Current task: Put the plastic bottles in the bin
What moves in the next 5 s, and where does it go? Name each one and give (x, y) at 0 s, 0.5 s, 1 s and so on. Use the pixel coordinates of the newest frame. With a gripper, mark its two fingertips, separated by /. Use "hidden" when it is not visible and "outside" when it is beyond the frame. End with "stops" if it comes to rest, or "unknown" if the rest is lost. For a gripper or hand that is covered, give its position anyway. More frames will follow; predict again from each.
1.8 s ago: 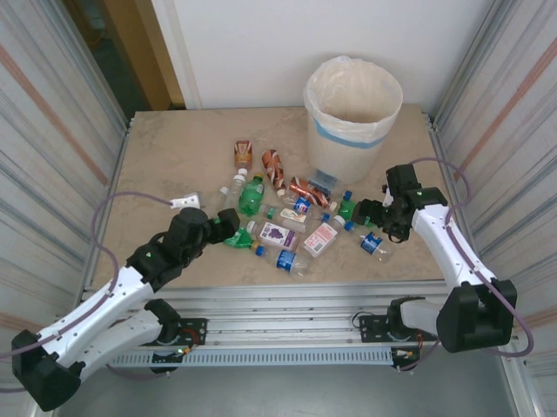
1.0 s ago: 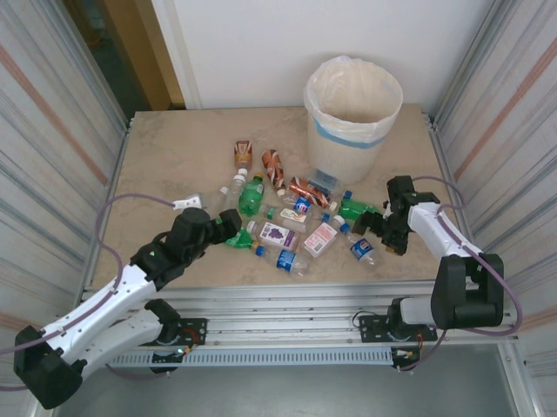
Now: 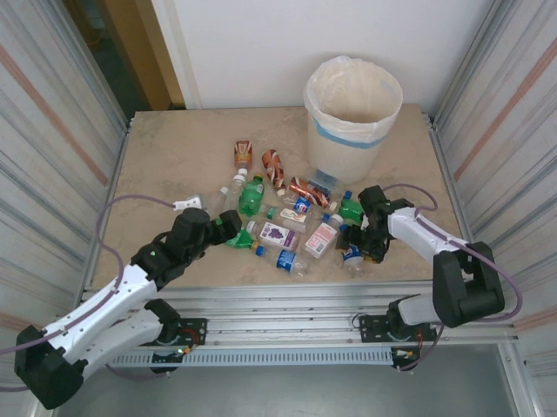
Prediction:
clear bottle with blue label: (351, 252) (351, 254) (349, 232) (345, 176) (345, 134) (349, 112) (353, 90) hidden hidden hidden hidden
robot's left gripper: (208, 225)/(235, 216) (207, 226)/(234, 216) (204, 226)/(231, 214) (201, 225)/(227, 213) (200, 225)/(225, 213) (201, 226)/(226, 215) (201, 226)/(226, 215) (200, 227)/(225, 215) (194, 221)/(222, 211) (195, 195)/(225, 187) (214, 164)/(241, 158)
robot's right gripper: (341, 250)/(362, 257) (343, 253)/(357, 258) (346, 241)/(360, 244) (342, 184)/(355, 186) (339, 118)/(352, 119) (361, 72)/(374, 75) (350, 75)/(362, 77) (341, 89)/(359, 92) (338, 84)/(364, 87) (359, 90)/(391, 95) (378, 147)/(412, 155)

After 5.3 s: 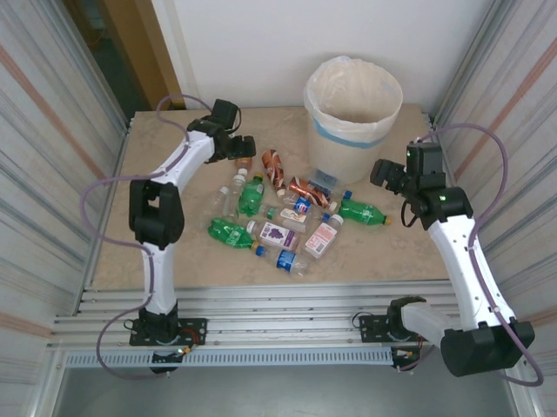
bottle with orange and red label: (243, 156) (243, 156) (240, 156) (237, 153) (248, 158) (262, 163) (271, 170) (283, 158) (310, 117) (337, 77) (346, 79)
robot's left gripper: (223, 155)/(248, 152) (228, 158)/(250, 156) (230, 163)/(248, 162) (230, 161)/(244, 160) (229, 144)/(245, 144) (250, 155)/(267, 160) (259, 173)/(276, 182) (268, 176)/(283, 187) (254, 169)/(284, 188) (227, 168)/(261, 183) (189, 177)/(224, 181)
robot's right gripper: (382, 170)/(415, 180) (386, 179)/(420, 189) (386, 179)/(421, 190) (386, 179)/(420, 190) (375, 175)/(408, 185) (341, 155)/(371, 161) (283, 156)/(304, 154) (263, 168)/(278, 166) (271, 158)/(282, 158) (335, 66)/(349, 68) (342, 70)/(359, 73)

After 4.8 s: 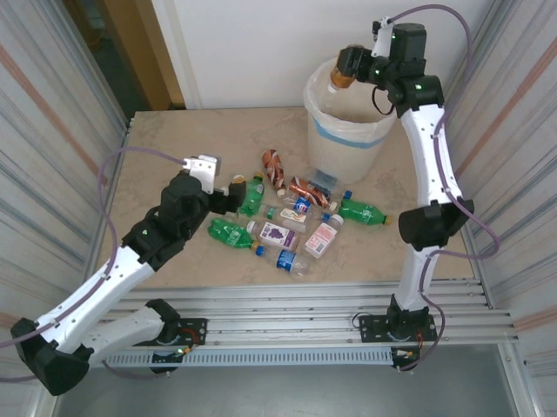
bottle with orange and red label: (346, 69) (346, 95) hidden hidden hidden hidden hidden hidden hidden hidden hidden
clear unlabelled bottle: (214, 207) (214, 207) (214, 207) (214, 207) (214, 207) (214, 207) (212, 205) (207, 203) (201, 199) (194, 187) (227, 178)
robot's left gripper: (204, 171)/(239, 180) (182, 188)/(216, 189) (182, 197)/(214, 197) (188, 202)/(215, 206) (189, 206)/(214, 208) (192, 210)/(216, 212) (191, 210)/(215, 212) (192, 211)/(213, 213) (195, 211)/(210, 213) (187, 196)/(203, 196) (226, 188)/(240, 194)
robot's right gripper: (342, 57)/(359, 60) (341, 83)/(357, 86) (336, 89)/(360, 92) (351, 79)/(385, 81) (369, 134)/(404, 139) (370, 151)/(405, 158) (367, 155)/(402, 162) (366, 155)/(401, 162) (365, 155)/(400, 163) (357, 155)/(390, 162) (301, 154)/(325, 156)

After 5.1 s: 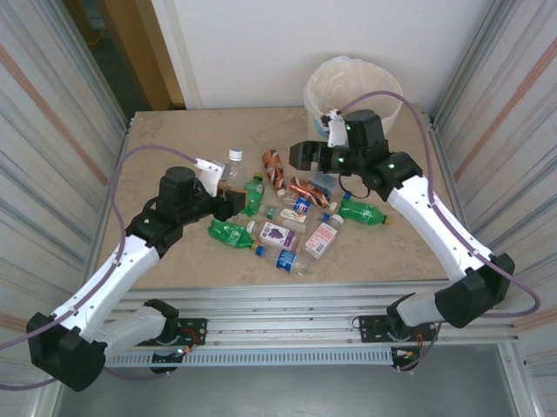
clear unlabelled bottle: (232, 176) (245, 175) (250, 176) (269, 155) (303, 118) (339, 86) (343, 96) (341, 102) (338, 109) (337, 113) (337, 113)
robot's left gripper: (232, 187)/(245, 193) (250, 183)/(261, 192) (254, 184)/(264, 194) (247, 178)/(267, 194) (228, 171)/(254, 186) (222, 174)/(249, 186) (215, 178)/(244, 186) (210, 184)/(240, 189) (211, 194)/(238, 195) (214, 201)/(237, 202) (220, 205)/(237, 205)
robot's right gripper: (290, 154)/(312, 155) (255, 155)/(267, 152) (244, 157)/(252, 154) (253, 149)/(259, 147) (322, 76)/(330, 76) (353, 47)/(362, 49) (349, 76)/(357, 77) (339, 85)/(357, 88) (345, 78)/(371, 82) (366, 120)/(400, 127) (377, 148)/(413, 157)

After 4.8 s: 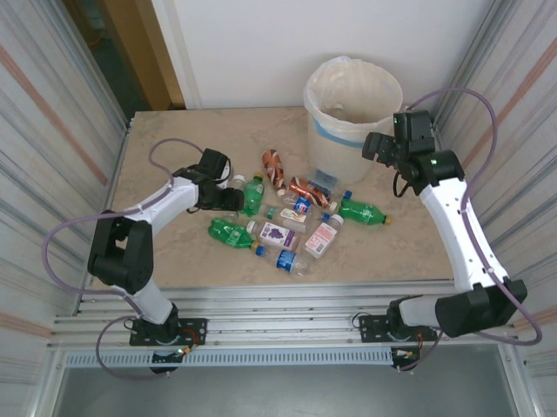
clear bottle with green and white label: (233, 199) (233, 199) (231, 198) (228, 187) (236, 176) (257, 176) (265, 178) (292, 150) (325, 113) (351, 89) (350, 105)
robot's left gripper: (220, 204)/(239, 204) (222, 206)/(238, 206) (224, 205)/(236, 205) (222, 199)/(233, 199) (224, 183)/(235, 185) (252, 185)/(260, 192) (257, 188)/(265, 194) (244, 176)/(268, 194) (218, 178)/(247, 190) (206, 185)/(237, 190) (198, 198)/(228, 195)
robot's right gripper: (374, 145)/(409, 154) (376, 152)/(411, 162) (373, 154)/(408, 164) (370, 152)/(404, 161) (333, 145)/(359, 150) (271, 154)/(290, 153) (262, 155)/(272, 154) (280, 134)/(289, 134) (354, 62)/(365, 65) (359, 60)/(371, 62) (351, 83)/(362, 85)

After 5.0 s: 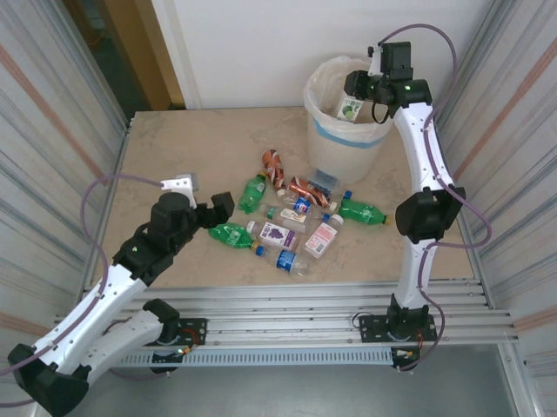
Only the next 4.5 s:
green bottle with yellow cap: (231, 234) (231, 234) (231, 234) (231, 234) (231, 234) (231, 234) (231, 235) (225, 238) (221, 232) (219, 217)
robot's left gripper: (197, 199)/(228, 195) (192, 216)/(221, 204) (199, 233)/(223, 217) (210, 245)/(234, 226) (217, 243)/(240, 224) (220, 243)/(243, 225) (221, 243)/(240, 227) (215, 243)/(228, 230) (213, 235)/(226, 222) (211, 217)/(223, 204)
robot's right gripper: (351, 83)/(362, 85) (345, 87)/(367, 90) (359, 76)/(391, 81) (372, 130)/(406, 136) (373, 150)/(407, 157) (372, 156)/(405, 163) (373, 155)/(407, 163) (371, 154)/(404, 161) (323, 166)/(354, 164) (253, 206)/(273, 198)

